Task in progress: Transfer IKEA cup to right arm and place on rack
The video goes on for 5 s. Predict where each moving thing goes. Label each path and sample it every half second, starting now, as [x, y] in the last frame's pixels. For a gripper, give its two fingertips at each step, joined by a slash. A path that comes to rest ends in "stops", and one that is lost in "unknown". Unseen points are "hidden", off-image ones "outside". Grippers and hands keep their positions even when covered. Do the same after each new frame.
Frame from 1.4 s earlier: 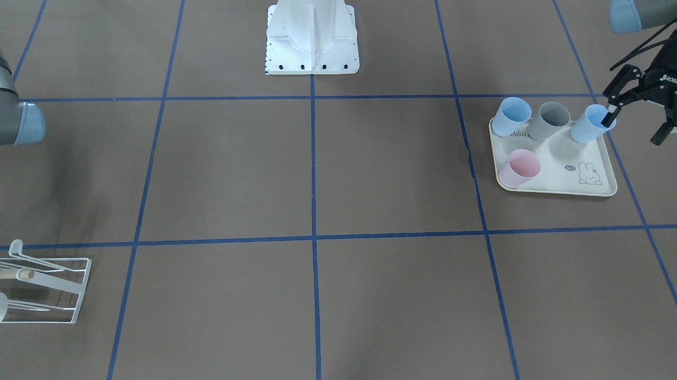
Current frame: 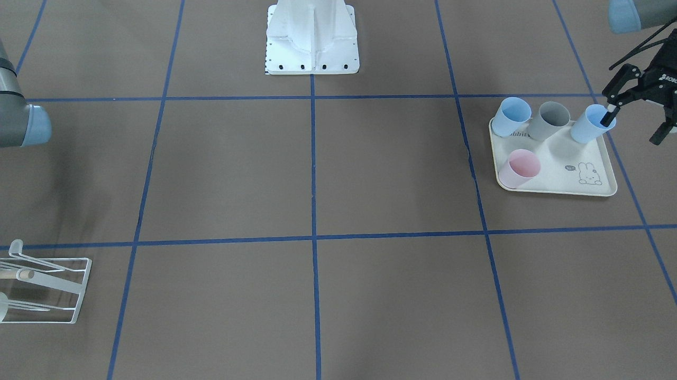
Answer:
white wire rack: [23, 285] [23, 285] [23, 285] [25, 284] [41, 274] [56, 264] stops
white cup: [0, 306] [0, 306] [0, 306] [2, 305] [14, 293] [26, 282] stops
robot's left gripper: [652, 143]/[605, 126] [652, 143]/[605, 126] [652, 143]/[605, 126] [651, 143]/[605, 126] [651, 142]/[605, 125] [647, 142]/[602, 124] [644, 144]/[600, 127] [602, 159]/[562, 148] [580, 170]/[542, 163] [557, 170]/[524, 164] [539, 170]/[532, 169]
robot's right gripper: outside outside outside outside outside [58, 226]/outside [93, 202]/[35, 234] [176, 154]/[131, 188] [210, 135]/[169, 170] stops

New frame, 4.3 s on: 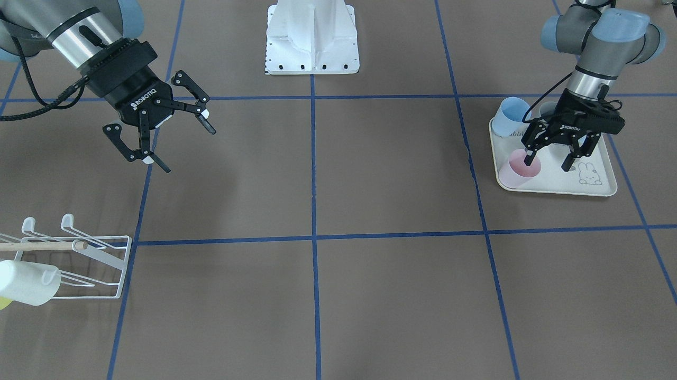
pink cup: [519, 169] [520, 168] [520, 166] [496, 144] [462, 113] [406, 87] [342, 63] [339, 69] [339, 75] [338, 81] [336, 82]
robot's left gripper: [564, 170]/[528, 164] [546, 170]/[526, 167] [537, 168]/[536, 168] [556, 159]/[554, 159] [504, 126]/[503, 126] [402, 84]/[401, 83] [362, 77]/[362, 76] [359, 83]/[358, 82] [360, 87]/[359, 86] [361, 94]/[360, 93] [356, 94]/[355, 93]
robot's right gripper: [212, 134]/[171, 169] [211, 135]/[170, 170] [211, 136]/[170, 171] [228, 130]/[192, 165] [272, 113]/[242, 148] [302, 107]/[278, 140] [319, 95]/[300, 130] [332, 84]/[314, 118] [335, 80]/[316, 114] stops

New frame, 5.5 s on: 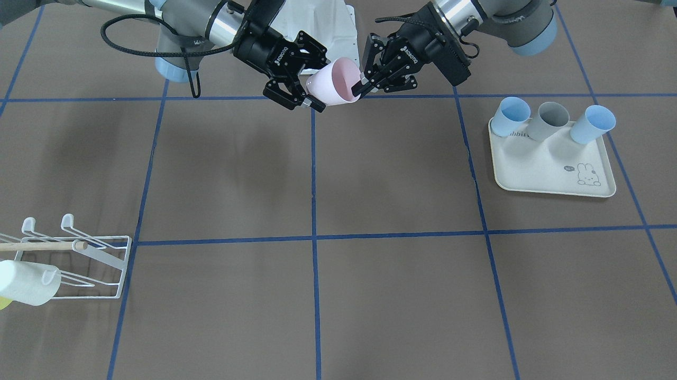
pink cup: [334, 82] [329, 89] [289, 119] [249, 150] [199, 185] [123, 235] [48, 285] [5, 309] [15, 294] [22, 285] [27, 280]
robot's left gripper: [356, 94]/[355, 93] [361, 95]/[351, 87] [407, 114]/[375, 88] [521, 147]/[479, 128] [650, 149]/[595, 134] outside/[626, 121] outside/[626, 117] stops
robot's right gripper: [338, 76]/[322, 108] [337, 83]/[323, 108] [327, 98]/[312, 123] [288, 130]/[267, 150] [188, 178]/[160, 197] [34, 237]/[9, 262] outside outside outside outside [4, 265]/[10, 288]

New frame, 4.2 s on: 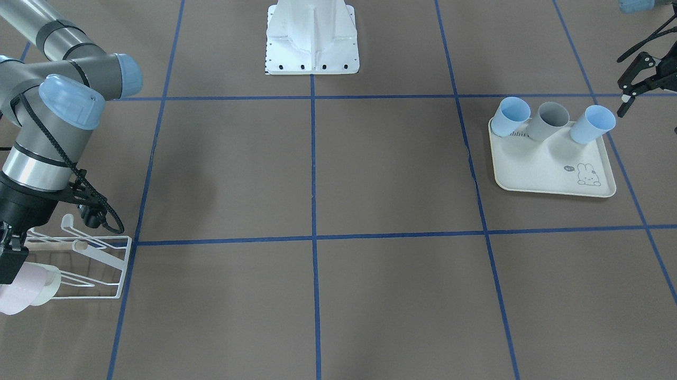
pink cup: [19, 288] [24, 283] [29, 278] [34, 276] [45, 277] [56, 278] [65, 279] stops
robot's left gripper: [675, 133]/[622, 116] [675, 133]/[622, 116] [675, 134]/[622, 117] [675, 134]/[622, 117] [675, 134]/[622, 117] [675, 134]/[622, 117] [675, 134]/[622, 117] outside/[625, 121] outside/[638, 113] outside/[649, 115] outside/[640, 115]
robot's right gripper: outside outside/[3, 289] [7, 265]/[14, 287] [14, 264]/[23, 285] [16, 257]/[28, 285] [30, 253]/[39, 280] [86, 224]/[62, 246] [193, 179]/[146, 199] [255, 133]/[218, 158] [273, 103]/[237, 128] [291, 91]/[257, 117]

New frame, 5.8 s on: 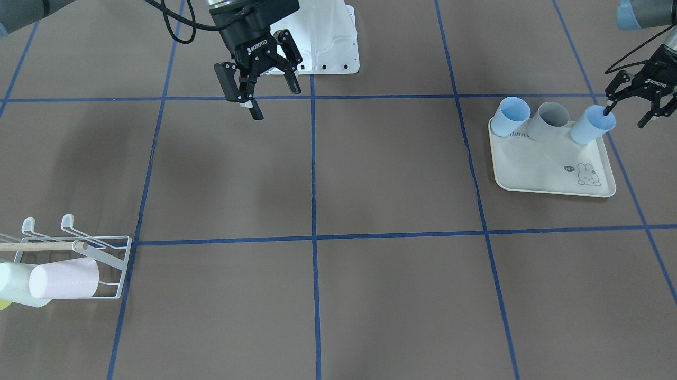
light blue cup: [592, 123] [592, 123] [592, 124] [590, 127] [593, 130] [601, 134] [609, 138] [526, 91] [470, 77] [434, 68] [425, 66]
robot's left gripper: [640, 126]/[606, 114] [628, 128]/[606, 120] [621, 131]/[605, 125] [612, 131]/[607, 129] [600, 132]/[599, 132] [628, 145]/[627, 144] [641, 144]/[640, 144] [552, 96]/[551, 95] [473, 81]/[472, 80] [460, 79]/[460, 78] [455, 78]/[455, 77]
robot's right gripper: [295, 94]/[261, 118] [295, 93]/[261, 117] [294, 94]/[260, 118] [294, 96]/[259, 119] [293, 99]/[258, 122] [299, 104]/[267, 127] [314, 116]/[285, 140] [317, 114]/[291, 139] [302, 140]/[269, 164] [285, 153]/[253, 182] [325, 104]/[304, 140]

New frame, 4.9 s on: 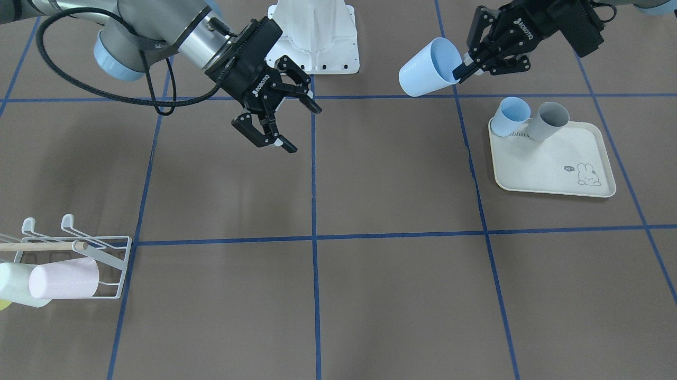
light blue cup: [429, 68] [409, 62] [389, 57] [376, 56] [366, 58] [365, 63] [363, 67] [361, 70] [358, 73] stops
robot's left gripper: [456, 78]/[455, 77] [445, 75]/[444, 74] [416, 70]/[415, 69] [400, 65]/[399, 65] [391, 70]/[390, 70] [390, 72]/[390, 72] [386, 79]/[386, 78] [387, 82]/[386, 81] [385, 84]/[384, 83] [379, 86]/[378, 85] [379, 85]/[377, 83]
robot's right gripper: [317, 113]/[295, 148] [333, 95]/[316, 132] [337, 88]/[326, 124] [347, 78]/[337, 112] [354, 69]/[344, 102] [355, 67]/[345, 100] [355, 66]/[345, 99] [355, 66]/[345, 100] [355, 66]/[345, 100] [355, 64]/[345, 97] [355, 73]/[347, 97]

